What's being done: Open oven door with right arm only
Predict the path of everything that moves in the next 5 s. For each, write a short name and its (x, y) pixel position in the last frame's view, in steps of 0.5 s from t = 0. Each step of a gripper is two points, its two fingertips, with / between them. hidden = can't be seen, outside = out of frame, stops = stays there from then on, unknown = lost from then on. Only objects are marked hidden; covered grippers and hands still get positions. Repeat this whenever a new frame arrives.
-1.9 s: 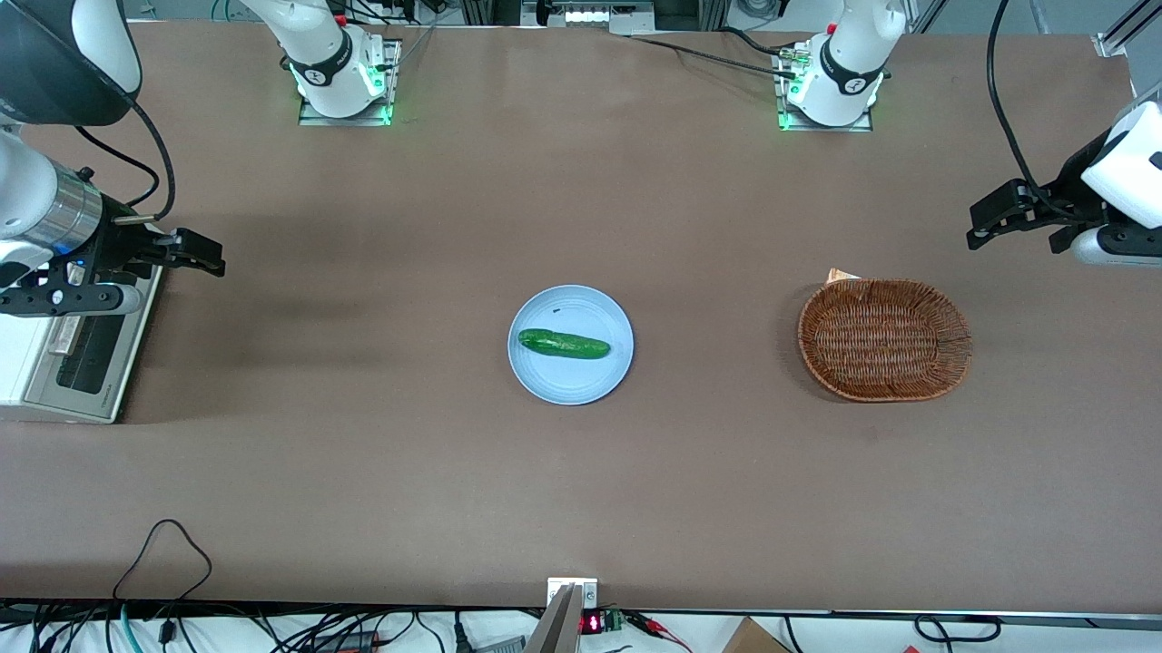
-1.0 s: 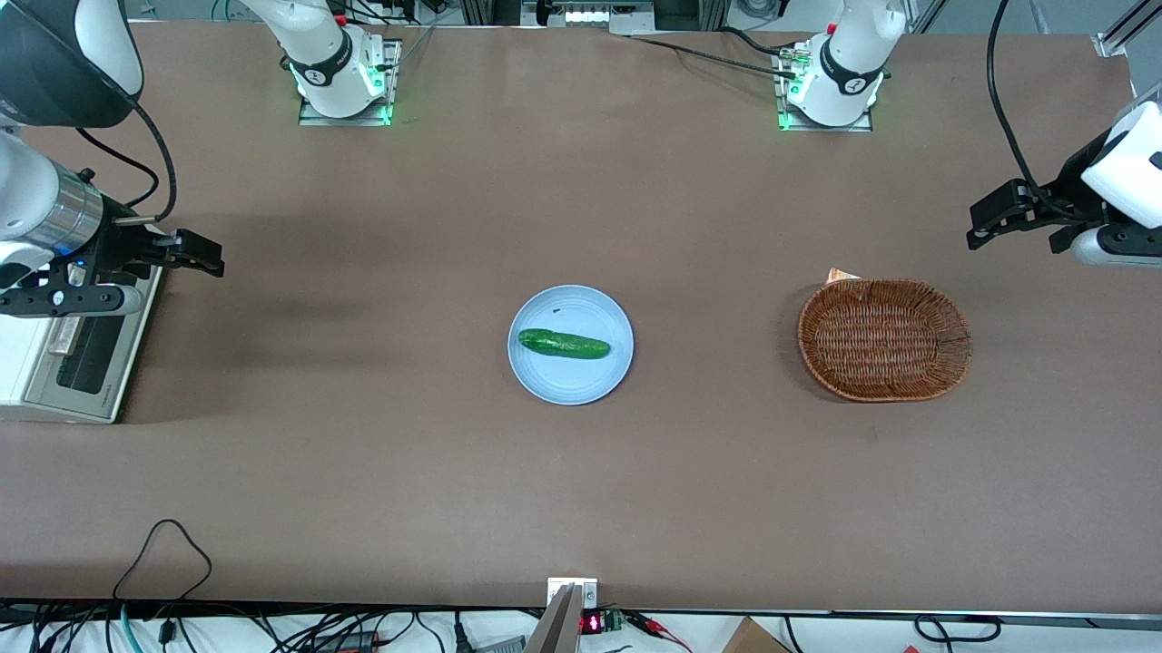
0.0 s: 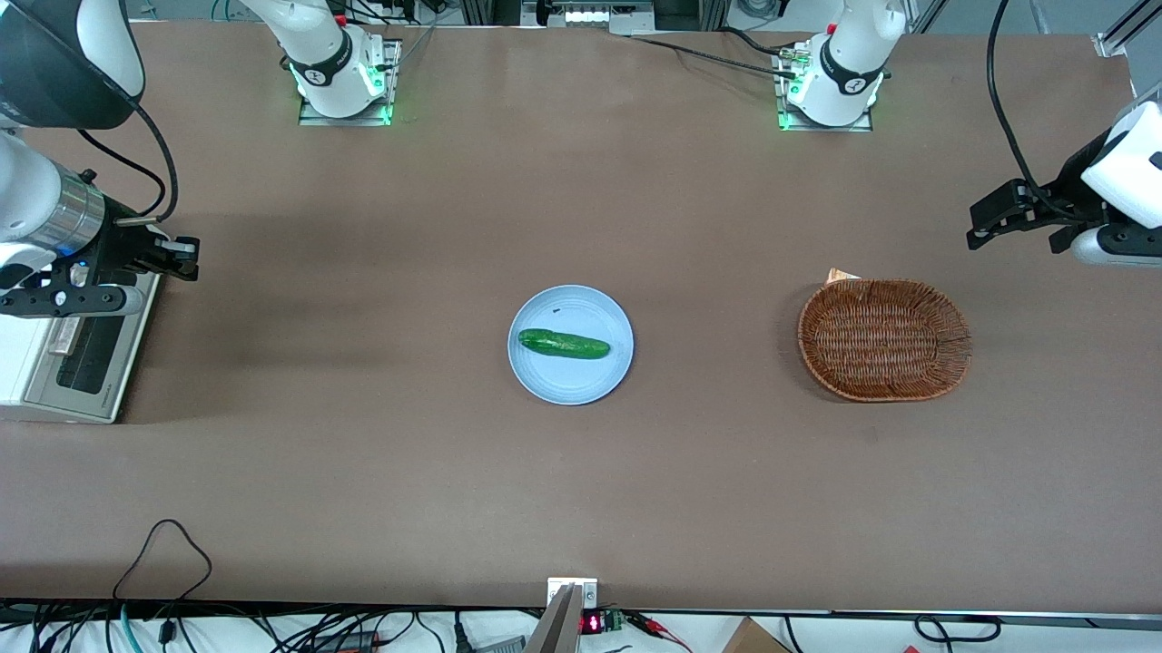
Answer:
oven door with glass window: (98, 337) (98, 337) (98, 337) (98, 337) (98, 337) (98, 337) (98, 337) (98, 337) (109, 336) (128, 337) (150, 339)
left gripper: (194, 276)/(198, 252) (171, 288)/(183, 270) (108, 321)/(117, 300) (86, 332)/(93, 311) (78, 334)/(85, 312) (69, 334)/(76, 312) (69, 334)/(76, 316) (69, 334)/(76, 316) (92, 332)/(99, 314) (127, 336)/(134, 318) (165, 341)/(171, 323)

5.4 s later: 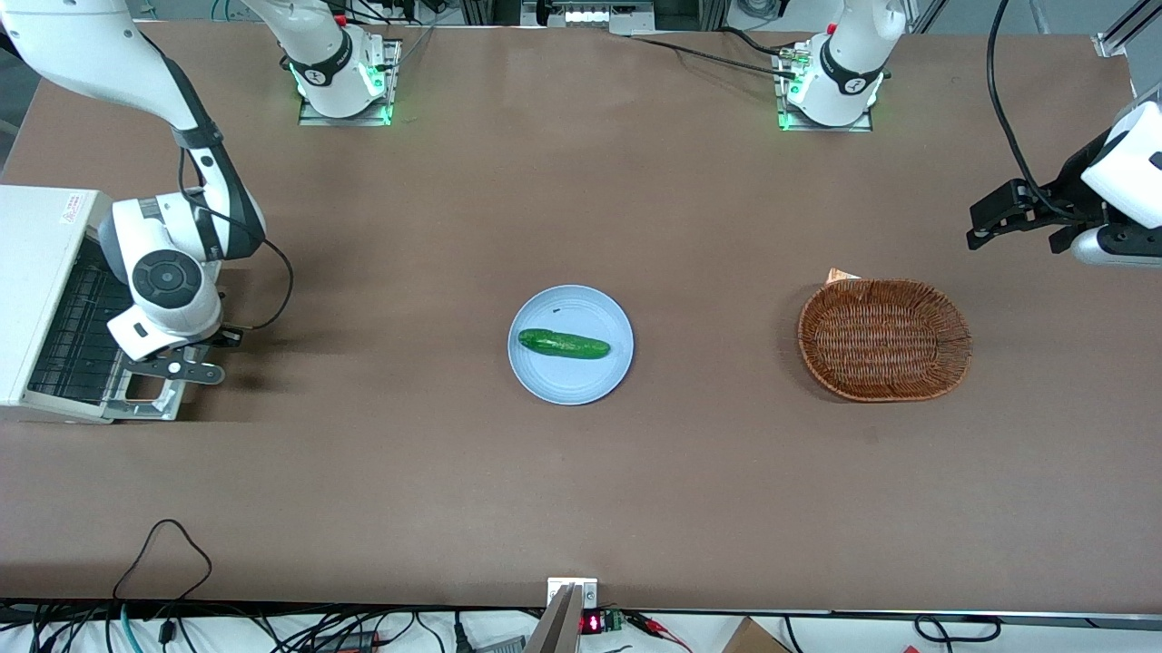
left gripper: (192, 345)/(198, 326) (212, 352)/(218, 334) (216, 354)/(221, 336) (216, 355)/(221, 336) (225, 366)/(232, 345) (238, 337)/(247, 319) (237, 313)/(243, 294) (235, 288)/(240, 268) (234, 263)/(236, 243) stops

